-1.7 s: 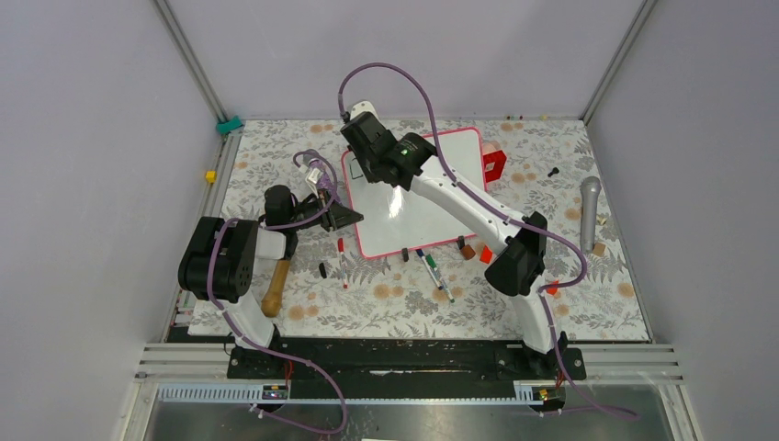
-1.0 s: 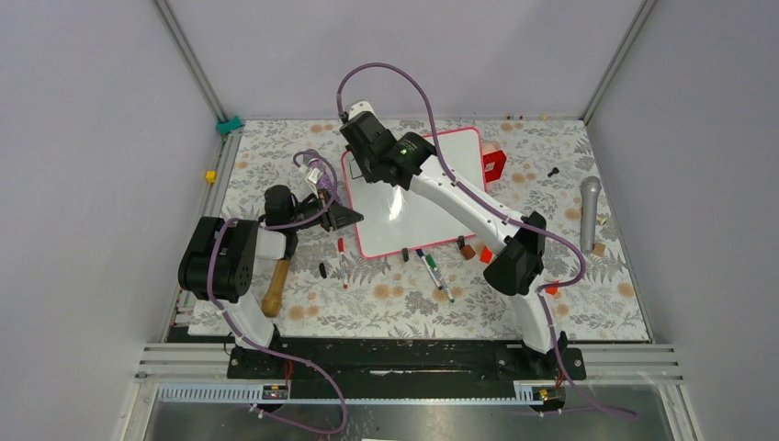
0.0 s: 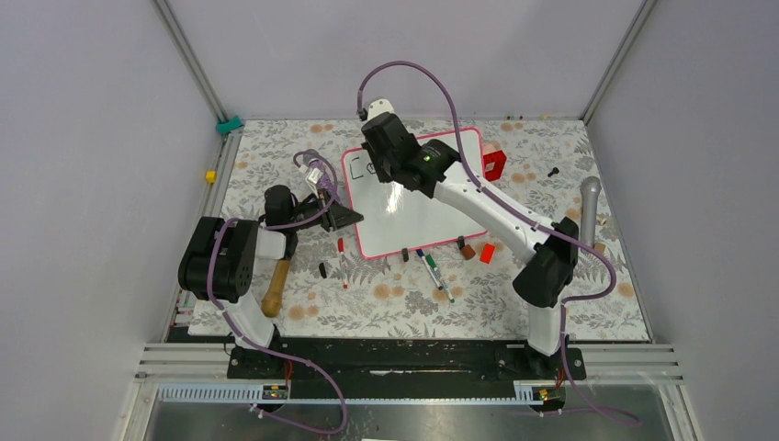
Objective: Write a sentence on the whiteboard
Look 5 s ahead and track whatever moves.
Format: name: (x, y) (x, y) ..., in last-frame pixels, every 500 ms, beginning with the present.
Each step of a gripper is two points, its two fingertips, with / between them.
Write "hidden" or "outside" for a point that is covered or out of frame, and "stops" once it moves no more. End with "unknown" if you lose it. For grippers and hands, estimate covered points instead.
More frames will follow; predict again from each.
robot's right gripper: (384, 165)/(387, 163) (382, 165)/(385, 164) (385, 165)/(388, 164) (385, 166)/(387, 165) (386, 170)/(389, 169) (387, 172)/(390, 171) (390, 167)/(393, 166) (389, 162)/(392, 161) (392, 168)/(395, 167) (394, 171)/(397, 170) (402, 169)/(405, 167)

